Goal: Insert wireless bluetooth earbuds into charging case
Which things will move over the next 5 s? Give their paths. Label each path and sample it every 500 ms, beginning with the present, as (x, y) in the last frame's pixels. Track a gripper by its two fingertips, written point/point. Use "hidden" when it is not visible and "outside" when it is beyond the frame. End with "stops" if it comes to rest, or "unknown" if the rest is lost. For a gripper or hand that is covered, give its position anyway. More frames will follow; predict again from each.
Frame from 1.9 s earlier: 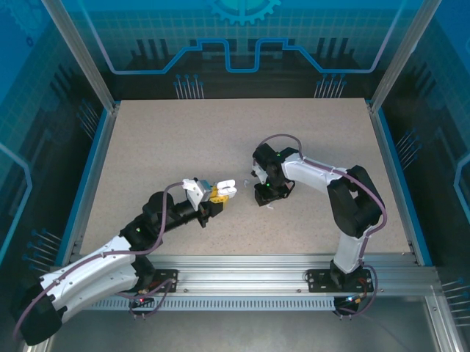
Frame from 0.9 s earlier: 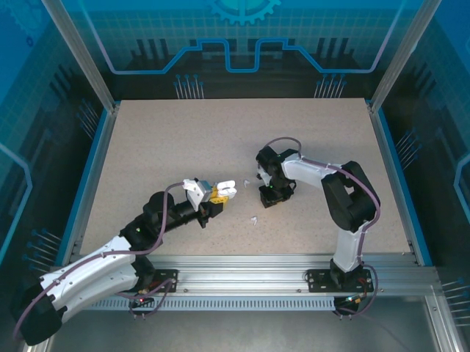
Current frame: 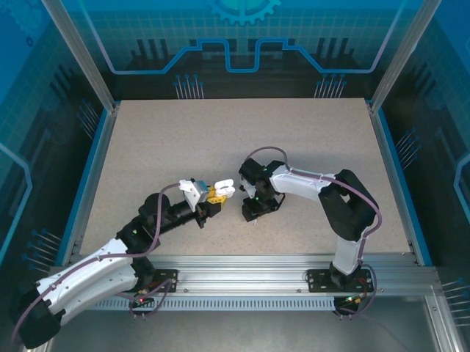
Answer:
white charging case: (225, 188) (225, 189) (224, 189) (224, 190) (232, 193) (241, 192) (243, 192) stops
white earbud: (254, 220) (254, 220) (256, 221) hidden hidden (251, 192) (246, 193) (243, 194) hidden hidden hidden
robot's left gripper: (221, 191)/(224, 196) (221, 191)/(224, 196) (220, 191)/(223, 196) (220, 193)/(223, 197) (229, 195)/(232, 199) (239, 193)/(241, 198) (240, 193)/(242, 198) (240, 194)/(242, 199) stops
robot's right gripper: (250, 219)/(260, 215) (250, 221)/(258, 218) (253, 219)/(258, 217) (260, 208)/(264, 207) (273, 178)/(276, 176) (259, 183)/(261, 180) (253, 187)/(255, 184) (254, 189)/(255, 186) (256, 190)/(257, 187) (258, 190)/(259, 187) (260, 194)/(261, 191)

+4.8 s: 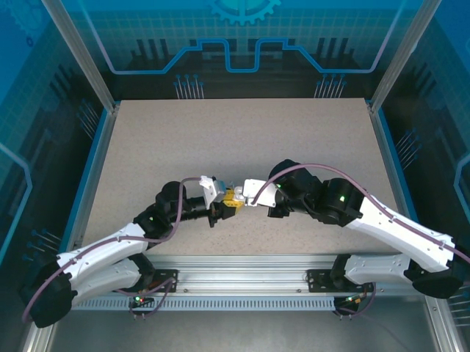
robot's right gripper: (260, 193)/(261, 190) (259, 196)/(260, 192) (258, 196)/(259, 193) (257, 196)/(258, 193) (258, 197)/(259, 194) (258, 197)/(258, 193) (256, 198)/(256, 195) (249, 201)/(250, 191) (263, 191)/(270, 171) (261, 194)/(268, 175) (261, 194)/(268, 175)

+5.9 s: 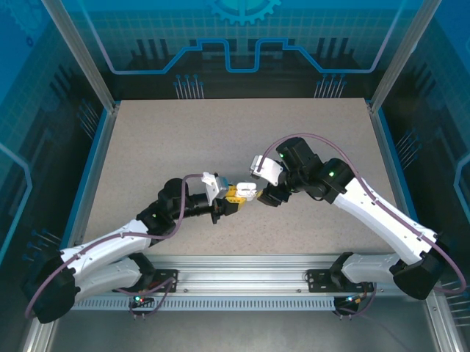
robot's right gripper: (260, 193)/(268, 175) (261, 195)/(269, 178) (258, 198)/(268, 173) (254, 197)/(266, 169) (252, 192)/(266, 164) (250, 189)/(264, 163) (253, 182)/(267, 162) (250, 185)/(265, 170) (251, 185)/(267, 171) stops

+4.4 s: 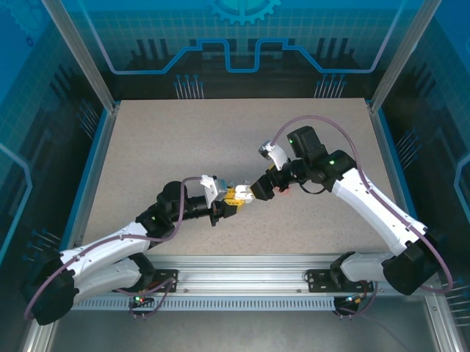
white charging case: (245, 194) (244, 193) (244, 193) (244, 192) (239, 190) (229, 188) (225, 189) stops
white earbud: (249, 196) (249, 196) (249, 195) (248, 194) (244, 192) (235, 189) (230, 190) stops
robot's left gripper: (241, 194)/(243, 199) (241, 194)/(243, 199) (241, 194)/(242, 199) (240, 194)/(242, 199) (237, 191)/(240, 196) (225, 188)/(227, 193) (222, 192)/(225, 197) stops
robot's right gripper: (252, 187)/(268, 173) (252, 186)/(270, 172) (256, 188)/(273, 172) (253, 192)/(270, 177) (265, 181)/(285, 168) (255, 183)/(269, 179) (238, 180)/(250, 176) (236, 183)/(248, 179) (237, 187)/(249, 182) stops

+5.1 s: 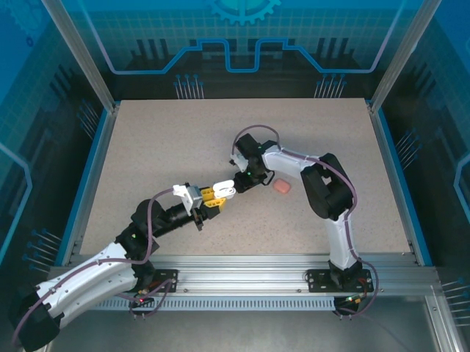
white charging case: (225, 190) (223, 190) (225, 190) (228, 190) (234, 187) (246, 177) (252, 172) (257, 168) stops
white earbud: (230, 191) (229, 192) (230, 192) (234, 191) (239, 188) (250, 178) hidden hidden hidden hidden hidden
white earbud: hidden hidden hidden hidden hidden (264, 162) (261, 164) (257, 165) stops
robot's left gripper: (221, 192)/(224, 197) (220, 192)/(223, 197) (218, 193)/(221, 198) (220, 193)/(223, 198) (232, 190)/(234, 194) (247, 178)/(250, 182) (256, 173)/(260, 178) (256, 171)/(259, 175) stops
robot's right gripper: (240, 189)/(248, 185) (241, 189)/(248, 185) (242, 188)/(247, 186) (251, 184)/(256, 182) (263, 166)/(268, 164) (261, 164)/(265, 162) (255, 166)/(259, 164) stops

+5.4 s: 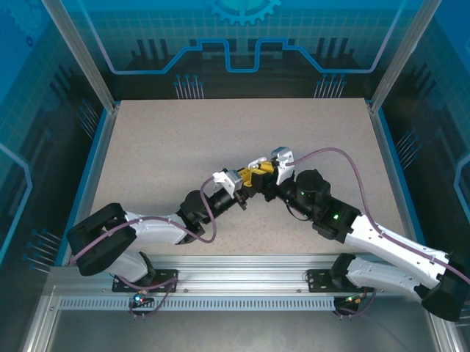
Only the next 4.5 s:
white charging case: (258, 166) (259, 166) (259, 167) (254, 176) (247, 182) (245, 184) stops
white earbud: (256, 166) (256, 168) hidden (248, 183) (244, 185) (241, 187) stops
robot's left gripper: (257, 170)/(261, 174) (257, 170)/(261, 174) (258, 171)/(262, 175) (251, 177)/(254, 182) (245, 184)/(248, 189) stops
robot's right gripper: (253, 167)/(260, 164) (253, 169)/(262, 164) (255, 163)/(270, 155) (269, 159)/(291, 150) (258, 176)/(272, 166) (253, 179)/(264, 171) (253, 177)/(264, 172) (254, 178)/(265, 173) (257, 180)/(271, 174) (248, 184)/(262, 175)

